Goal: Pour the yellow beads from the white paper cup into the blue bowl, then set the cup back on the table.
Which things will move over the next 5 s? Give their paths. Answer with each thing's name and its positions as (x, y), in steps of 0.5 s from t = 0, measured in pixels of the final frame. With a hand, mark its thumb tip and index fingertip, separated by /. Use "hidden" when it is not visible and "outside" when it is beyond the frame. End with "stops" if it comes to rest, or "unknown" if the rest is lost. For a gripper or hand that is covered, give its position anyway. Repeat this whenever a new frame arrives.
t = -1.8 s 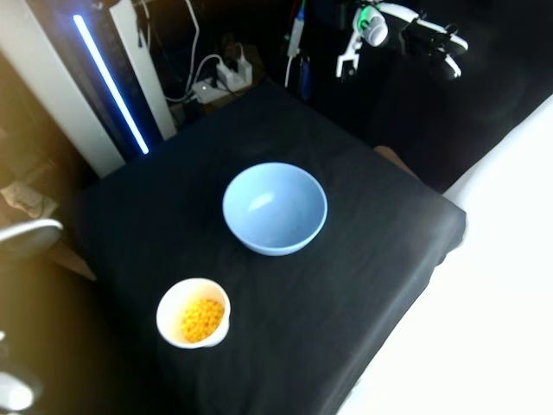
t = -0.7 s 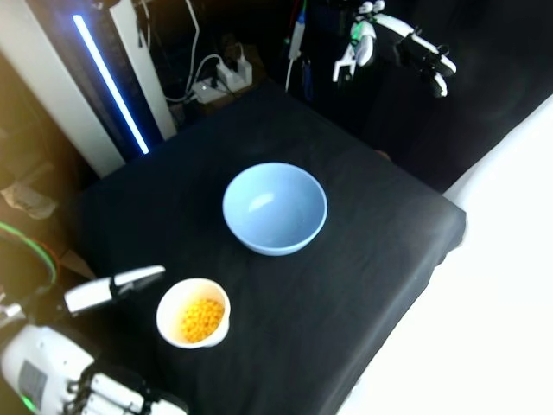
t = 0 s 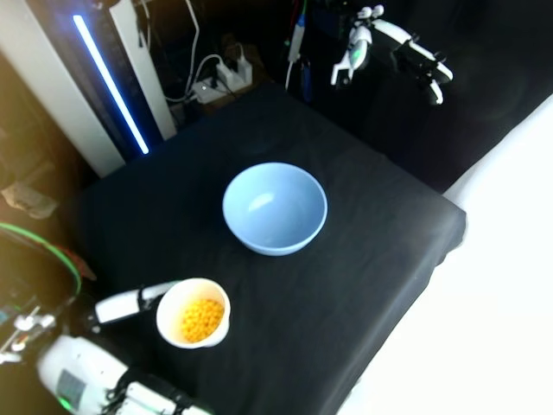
white paper cup: (194, 313) (194, 312) (195, 312) (195, 311) (195, 311) (198, 310) (198, 312) (191, 289) (204, 259) (220, 242) (234, 233)
yellow beads: (201, 320) (202, 319) (202, 319) (202, 318) (202, 318) (204, 313) (205, 306) (194, 297) (206, 273) (220, 258) (231, 250)
left robot hand: (183, 284)/(213, 413) (193, 276)/(229, 404) (203, 268)/(245, 393) (213, 259)/(261, 381) (213, 257)/(260, 383) (217, 260)/(261, 355) (215, 264)/(257, 335) (209, 248)/(260, 321) (217, 225)/(271, 284) (231, 217)/(275, 261) (242, 214)/(284, 248)
right robot hand: (356, 67)/(451, 79) (355, 68)/(450, 80) (353, 69)/(449, 82) (352, 70)/(448, 84) (350, 70)/(448, 85) (348, 74)/(444, 90) (348, 74)/(444, 89) (349, 77)/(443, 91) stops

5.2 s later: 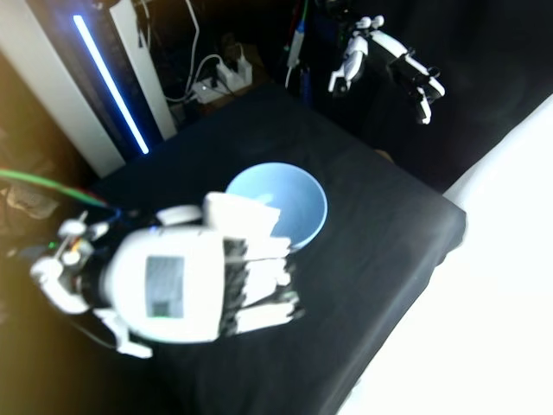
white paper cup: (239, 229) (253, 218) (254, 217) (254, 212) (255, 209) (256, 207) (237, 231) (197, 279) (173, 312) (179, 309) (173, 307)
yellow beads: (236, 246) (250, 232) (252, 226) (259, 216) (279, 210) (275, 221) stops
left robot hand: (246, 212)/(289, 243) (258, 209)/(309, 233) (256, 213)/(306, 233) (251, 213)/(308, 230) (251, 214)/(303, 233) (251, 211)/(306, 230) (245, 221)/(293, 254) (221, 250)/(257, 293) (206, 276)/(231, 322) (206, 263)/(250, 342) (194, 245)/(261, 352)
right robot hand: (348, 80)/(443, 95) (345, 86)/(441, 101) (341, 90)/(437, 109) (338, 90)/(436, 110) (338, 92)/(436, 112) (337, 92)/(435, 112) (337, 92)/(435, 113) (337, 94)/(434, 114) (339, 93)/(435, 114) (343, 91)/(435, 114) (343, 90)/(434, 114)

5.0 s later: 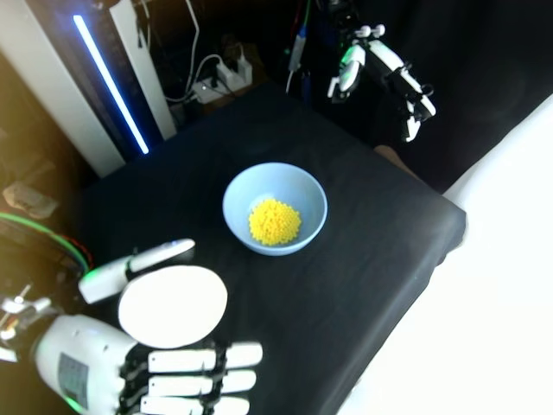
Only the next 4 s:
white paper cup: (173, 307) (173, 301) (168, 296) (159, 290) (150, 285) (143, 281) stops
left robot hand: (194, 245)/(261, 352) (190, 242)/(252, 360) (184, 240)/(242, 357) (176, 240)/(230, 347) (168, 240)/(217, 336) (162, 240)/(208, 330) (159, 239)/(204, 328) (146, 236)/(193, 329) (126, 238)/(169, 335)
right robot hand: (343, 90)/(434, 114) (344, 88)/(433, 113) (342, 87)/(431, 112) (338, 86)/(427, 112) (335, 86)/(423, 112) (333, 85)/(422, 112) (332, 85)/(420, 113) (328, 87)/(418, 115) (326, 87)/(417, 115)

